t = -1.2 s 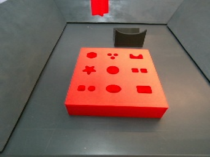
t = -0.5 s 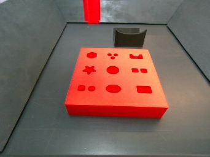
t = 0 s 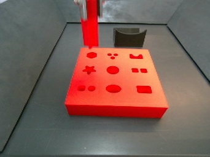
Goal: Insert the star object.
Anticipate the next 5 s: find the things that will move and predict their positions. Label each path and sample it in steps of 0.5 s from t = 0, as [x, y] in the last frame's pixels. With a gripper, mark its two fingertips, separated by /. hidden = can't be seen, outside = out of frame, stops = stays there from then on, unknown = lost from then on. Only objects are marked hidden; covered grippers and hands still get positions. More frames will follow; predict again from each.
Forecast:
red star peg: [90, 23] [90, 35] [92, 45] [89, 52] [90, 53] [92, 53] [87, 54] [89, 57] [89, 61] [87, 64] [86, 68]
gripper: [100, 16]/[83, 18] [100, 29]/[85, 32] [101, 41]/[87, 45] [98, 47]/[85, 51] [98, 49]/[85, 53] [101, 49]/[87, 53] [96, 49]/[83, 53] [98, 50]/[85, 54] [95, 57]/[82, 60] [94, 61]/[81, 65] [94, 62]/[81, 66]

